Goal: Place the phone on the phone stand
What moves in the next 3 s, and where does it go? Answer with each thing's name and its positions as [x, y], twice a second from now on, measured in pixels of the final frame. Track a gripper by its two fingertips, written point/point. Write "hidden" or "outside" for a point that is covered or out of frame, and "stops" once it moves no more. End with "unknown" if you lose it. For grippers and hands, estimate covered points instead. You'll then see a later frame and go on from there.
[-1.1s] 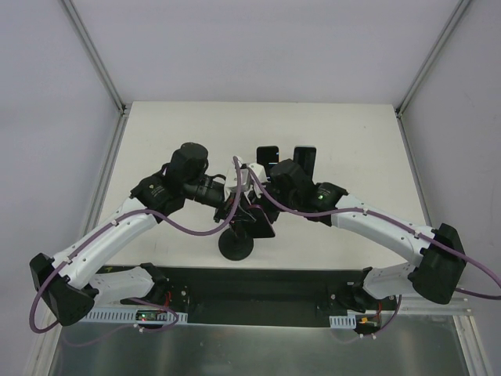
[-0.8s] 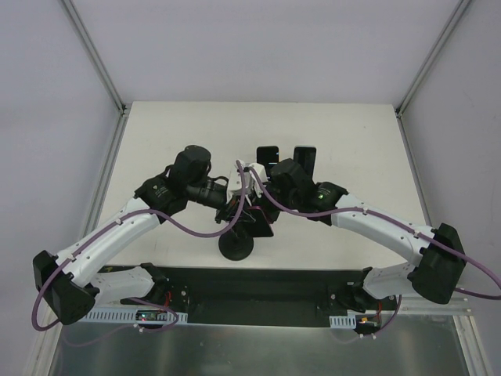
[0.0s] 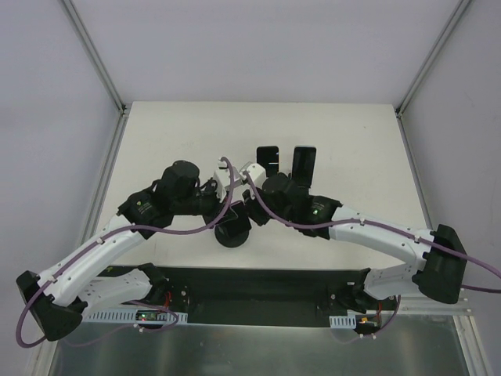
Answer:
black phone with purple edge: [233, 216] hidden hidden hidden [216, 190] [226, 172] [230, 167]
black round-base phone stand: [233, 229] [232, 228] [223, 219] [214, 215] [217, 205] [229, 190] [233, 185]
robot's left gripper: [235, 211]/[236, 212] [229, 208]/[230, 209] [228, 198]/[229, 199] [214, 190]/[216, 190] [216, 190]/[217, 191] [231, 155]/[232, 156] [232, 158]/[233, 162]
robot's right gripper: [244, 209]/[244, 209] [248, 211]/[248, 211] [245, 213]/[245, 213] [242, 217]/[249, 215] [279, 219]/[285, 215] [302, 223]/[307, 219] [307, 224]/[312, 221]

